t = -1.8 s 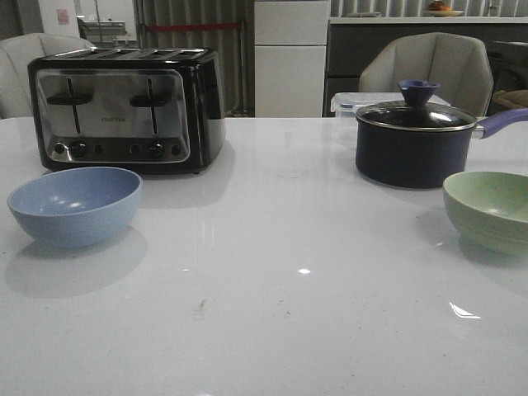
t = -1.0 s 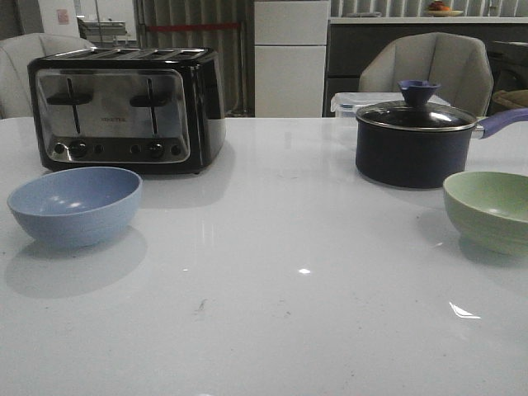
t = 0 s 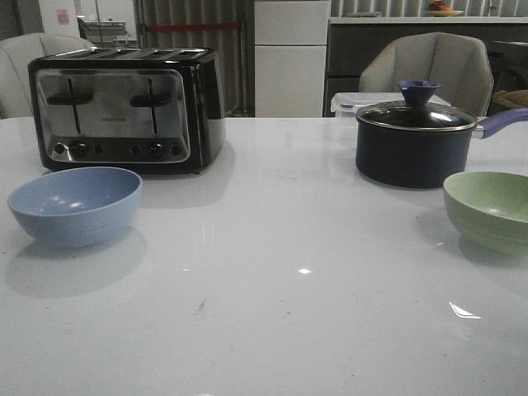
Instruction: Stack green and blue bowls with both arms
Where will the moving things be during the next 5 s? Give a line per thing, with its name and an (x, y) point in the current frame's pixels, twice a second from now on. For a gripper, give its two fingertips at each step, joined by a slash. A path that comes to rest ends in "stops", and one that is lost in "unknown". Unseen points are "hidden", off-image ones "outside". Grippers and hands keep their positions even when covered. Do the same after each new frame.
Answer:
green bowl: (508, 213) (508, 213) (508, 213) (508, 213) (508, 213) (508, 213) (492, 187) (452, 175) (313, 219) (254, 245) (255, 253)
robot's right gripper: outside outside outside outside outside outside outside (486, 153)/(504, 153) (312, 204)/(328, 203) (297, 253)/(316, 250) (302, 188)/(332, 182)

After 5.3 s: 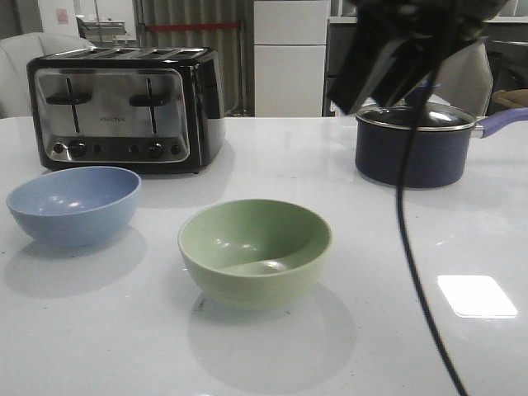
blue bowl: (75, 206) (75, 206) (75, 206) (76, 206) (78, 205) (80, 204) (87, 135) (182, 97) (234, 149) (249, 216) (252, 229)
robot's left gripper: outside outside outside outside/(39, 199) (10, 218)/(50, 218) (30, 218)/(43, 217) (31, 132)/(43, 132) (143, 66)/(154, 66) (200, 179)/(210, 179) (198, 210)/(230, 213) (170, 84)/(206, 81)
robot's right gripper: (344, 107)/(377, 101) outside outside stops

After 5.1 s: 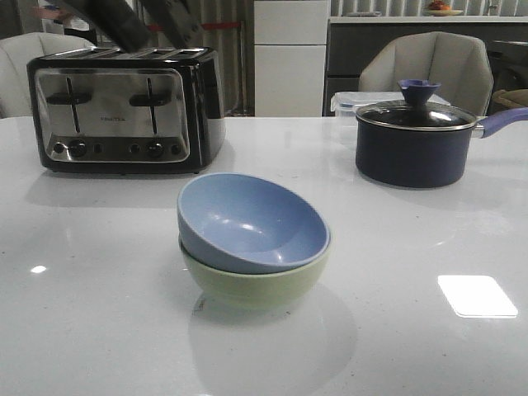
robot's left gripper: (144, 57)/(181, 54) outside outside outside outside outside outside outside outside outside outside

